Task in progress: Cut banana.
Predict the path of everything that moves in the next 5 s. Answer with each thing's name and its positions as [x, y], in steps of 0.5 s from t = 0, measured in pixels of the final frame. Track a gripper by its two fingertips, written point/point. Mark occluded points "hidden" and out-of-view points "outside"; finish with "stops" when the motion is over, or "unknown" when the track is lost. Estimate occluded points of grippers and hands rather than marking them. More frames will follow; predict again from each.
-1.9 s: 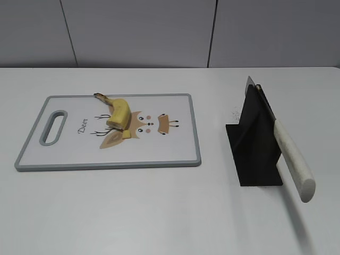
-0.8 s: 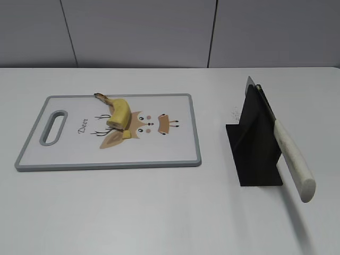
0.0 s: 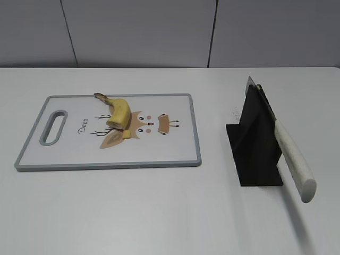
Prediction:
white-handled knife: [283, 142] [283, 142] [283, 142] [283, 142] [283, 142] [282, 142] [283, 141] [288, 134] [298, 115] [308, 93] [313, 54]
robot's right gripper: outside outside [309, 150]/outside [279, 160]/[319, 155] [272, 170]/[308, 167] [274, 178]/[299, 177] [279, 179]/[291, 179] [284, 167]/[297, 168] [305, 146]/[318, 147] [322, 131]/[336, 132] outside

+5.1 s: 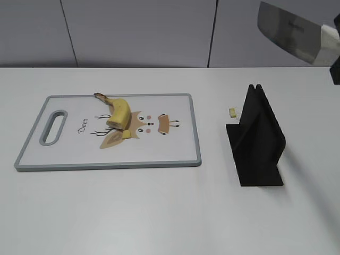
white-handled knife: [313, 43] [283, 34] [249, 19] [201, 27] [168, 45] [139, 64] [129, 70] [125, 65] [126, 64] [135, 78] [142, 84]
robot's left gripper: outside outside outside outside outside [27, 47]/[31, 79] [43, 55]/[46, 85] [55, 63]/[58, 87] [60, 72]/[60, 74] [78, 83]/[78, 85] [86, 101]/[86, 102]
robot's right gripper: outside [334, 63]/outside [278, 46]/[286, 40] [247, 43]/[251, 34] [207, 68]/[207, 59] [186, 76]/[186, 68] [174, 77]/[173, 70] [169, 71]/[168, 64] [169, 74]/[169, 67] [178, 89]/[179, 82] [179, 96]/[180, 90]

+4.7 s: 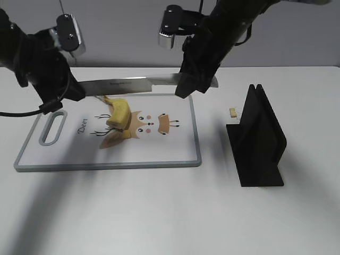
white-handled knife: [139, 85] [143, 83] [141, 95] [141, 102] [141, 108] [141, 114] [141, 117] [141, 115] [140, 116] [139, 107] [138, 85]
robot's left gripper: [82, 93]/[82, 94] [87, 96]/[88, 97] [87, 106]/[87, 107] [89, 111]/[89, 112] [90, 118]/[90, 120] [91, 123]/[91, 124] [91, 124]/[91, 125] [90, 125]/[90, 127] [89, 124]/[89, 125] [89, 123]/[89, 125] [82, 93]/[83, 94]
robot's right gripper: [180, 93]/[181, 86] [179, 90]/[180, 84] [178, 103]/[179, 97] [177, 109]/[178, 104] [177, 117]/[178, 111] [177, 131]/[178, 126] [175, 131]/[177, 126] [175, 126]/[176, 121] [176, 129]/[178, 124] [178, 125]/[179, 120] [179, 94]/[180, 88]

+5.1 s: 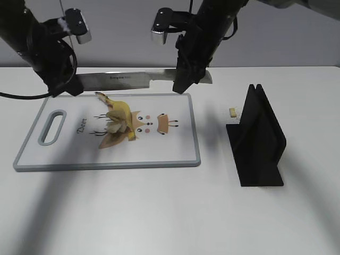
white-handled knife: [138, 79] [144, 60] [151, 42] [172, 22] [203, 19] [235, 48] [276, 64] [292, 79] [296, 87] [295, 92] [292, 106]
robot's left gripper: [81, 89]/[81, 90] [78, 61]/[84, 82] outside/[67, 27] outside outside outside outside stops
robot's right gripper: [179, 90]/[180, 84] [178, 74]/[179, 68] [182, 66]/[183, 60] [193, 29]/[200, 26] [213, 32]/[222, 32] [240, 63]/[250, 62] [276, 82]/[288, 81] [296, 96]/[309, 96] [297, 107]/[309, 108] [297, 108]/[309, 109] [285, 125]/[297, 126]

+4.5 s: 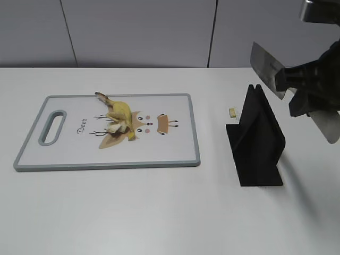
white-handled knife: [295, 92] [292, 106] [289, 121] [285, 134] [282, 142] stops
robot's right gripper: [296, 109]/[309, 109] [285, 126]/[297, 127] [281, 147]/[293, 147] [285, 155]/[297, 155] [269, 155]/[310, 154] [288, 114]/[326, 104] outside outside outside stops

